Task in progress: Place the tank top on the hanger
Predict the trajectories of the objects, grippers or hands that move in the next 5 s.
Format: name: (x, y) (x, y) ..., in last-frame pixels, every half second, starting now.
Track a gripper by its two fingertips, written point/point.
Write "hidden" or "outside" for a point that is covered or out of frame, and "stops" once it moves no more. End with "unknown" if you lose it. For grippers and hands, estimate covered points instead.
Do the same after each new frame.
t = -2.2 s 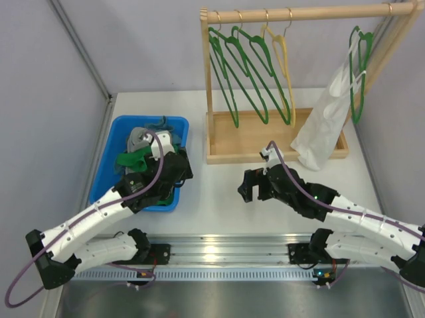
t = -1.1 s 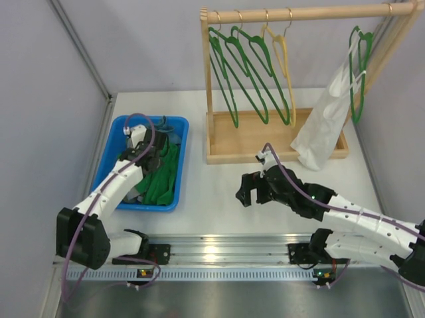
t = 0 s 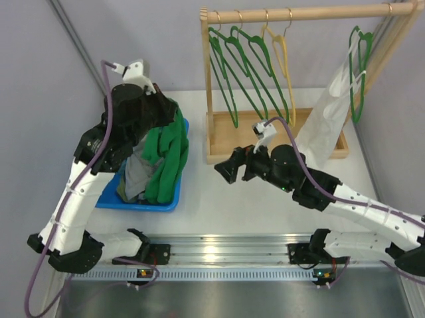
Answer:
green tank top: (166, 156) (173, 155) (175, 157) (181, 150) (202, 148) (217, 171) (224, 202) (227, 204) stops
robot's left gripper: (175, 105)/(175, 105) (194, 114)/(194, 114) (195, 115)/(195, 115) (196, 103)/(196, 103) (196, 86)/(196, 86) (206, 137)/(206, 137) (223, 180)/(228, 180) (216, 179)/(232, 181) (210, 174)/(227, 177) (204, 173)/(220, 176) (202, 170)/(218, 173)
robot's right gripper: (216, 166)/(235, 157) (184, 154)/(201, 148) (182, 147)/(191, 144) (193, 135)/(194, 135) (209, 114)/(209, 114) (224, 165)/(224, 164) (254, 202)/(254, 202) (267, 206)/(268, 206) (264, 204)/(281, 205) (269, 153)/(288, 151) (282, 60)/(303, 61)

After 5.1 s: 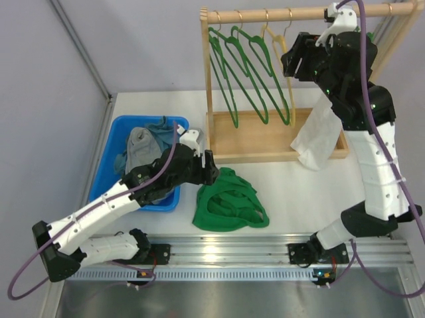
yellow hanger: (282, 72) (282, 72) (282, 71) (284, 69) (290, 68) (304, 80) (309, 141) (290, 196) (285, 208) (285, 214) (280, 214)
robot's left gripper: (202, 169)/(218, 172) (200, 168)/(217, 171) (199, 168)/(216, 172) (199, 168)/(216, 171) (198, 168)/(215, 171) (198, 168)/(215, 171) (196, 179)/(212, 182) (194, 200)/(209, 201) (200, 204)/(211, 205) (206, 201)/(206, 201) (210, 194)/(210, 194)
robot's right gripper: (283, 57)/(302, 57) (277, 62)/(289, 60) (276, 64)/(285, 63) (286, 62)/(286, 62) (292, 56)/(292, 56) (307, 66)/(307, 66) (324, 136)/(324, 136) (293, 190)/(293, 190) (288, 200)/(289, 200) (292, 203)/(293, 203) (283, 207)/(283, 207)

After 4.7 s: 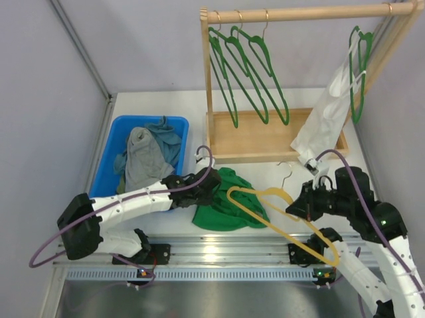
yellow hanger: (284, 217) (276, 212) (266, 209) (252, 205) (243, 204) (239, 202) (237, 202) (233, 202) (232, 201) (231, 201) (230, 198)
robot's left gripper: (208, 198)/(208, 198) (209, 193)/(209, 193) (211, 190)/(211, 190) (211, 187)/(211, 187) (213, 184)/(213, 184) (209, 182)/(214, 183) (206, 175)/(221, 181) (226, 171)/(241, 178) (234, 173)/(240, 177) (236, 175)/(236, 175) (232, 171)/(232, 171)
robot's right gripper: (287, 208)/(287, 208) (280, 205)/(280, 205) (267, 205)/(267, 205) (257, 197)/(257, 197) (245, 199)/(246, 198) (244, 195)/(244, 195) (241, 198)/(241, 197) (238, 198)/(238, 198) (236, 198)/(237, 197) (234, 197)/(236, 195) (252, 194)/(262, 190)

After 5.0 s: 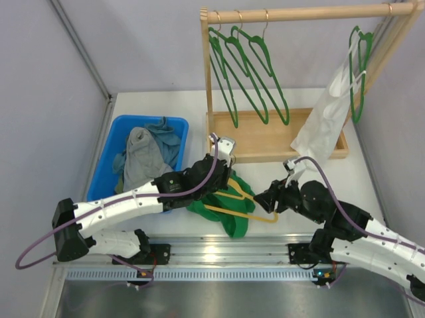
robot's left gripper: (231, 170)/(231, 170) (231, 170)/(231, 170) (232, 168)/(232, 168) (232, 168)/(232, 168) (231, 167)/(231, 167) (229, 164)/(229, 164) (223, 166)/(223, 166) (223, 165)/(223, 165) (221, 166)/(221, 166) stops
robot's right gripper: (254, 196)/(263, 192) (246, 219)/(251, 216) (237, 228)/(247, 224) (234, 227)/(246, 224) (241, 223)/(241, 223) (253, 220)/(253, 220) (265, 211)/(266, 211) (273, 211)/(274, 211) (278, 210)/(278, 210) (279, 208)/(280, 208) (283, 204)/(283, 205)

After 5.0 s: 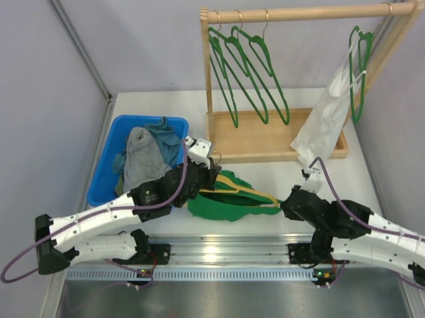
green tank top: (226, 198) (229, 199) (228, 198) (229, 199) (230, 201) (232, 201) (232, 203) (236, 204) (239, 202) (242, 201) (243, 201)
yellow hanger: (224, 193) (227, 193) (230, 192) (232, 191) (233, 191) (239, 193) (239, 195) (243, 195) (248, 193) (252, 192) (253, 192)
robot's left gripper: (219, 167)/(219, 167) (224, 168)/(224, 168) (228, 167)/(228, 167) (231, 166)/(231, 166) (232, 165)/(232, 165) (236, 164)/(236, 164) (237, 165)/(237, 165) (222, 155)/(236, 162) (204, 162)/(217, 167) (208, 172)/(221, 179) (211, 171)/(224, 178)
robot's right gripper: (283, 204)/(283, 204) (281, 198)/(281, 198) (263, 182)/(263, 182) (256, 174)/(261, 174) (254, 178)/(262, 176) (235, 182)/(242, 175) (233, 185)/(234, 184) (239, 183)/(239, 182) (246, 182)/(246, 182) (249, 181)/(250, 180) (251, 181)/(251, 181)

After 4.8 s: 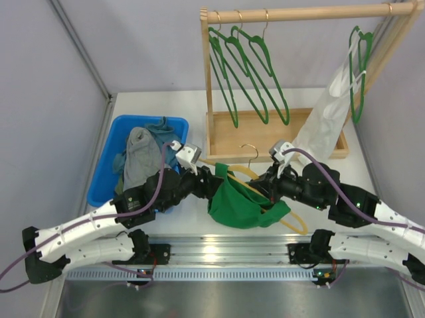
green tank top: (243, 201) (244, 201) (244, 200) (246, 197) (256, 198) (276, 190) (284, 173) (292, 148) (305, 125) (310, 115) (310, 105)
yellow hanger: (253, 192) (253, 192) (254, 192) (258, 190) (270, 191) (297, 182) (304, 165) (312, 133) (321, 96) (333, 83) (334, 69)
robot's left gripper: (210, 171)/(223, 178) (218, 173)/(221, 175) (216, 170)/(216, 170) (212, 160)/(212, 160) (211, 152)/(222, 157) (210, 148)/(222, 154) (206, 148)/(220, 155) (205, 147)/(219, 156) (206, 145)/(220, 155) stops
robot's right gripper: (250, 181)/(251, 181) (252, 181)/(252, 181) (254, 181)/(254, 181) (257, 181)/(257, 180) (269, 180)/(269, 180) (301, 171)/(302, 170) (305, 150)/(306, 150) (315, 117)/(315, 117) (325, 78)/(326, 78) (340, 66)/(341, 66) (340, 54)/(340, 54)

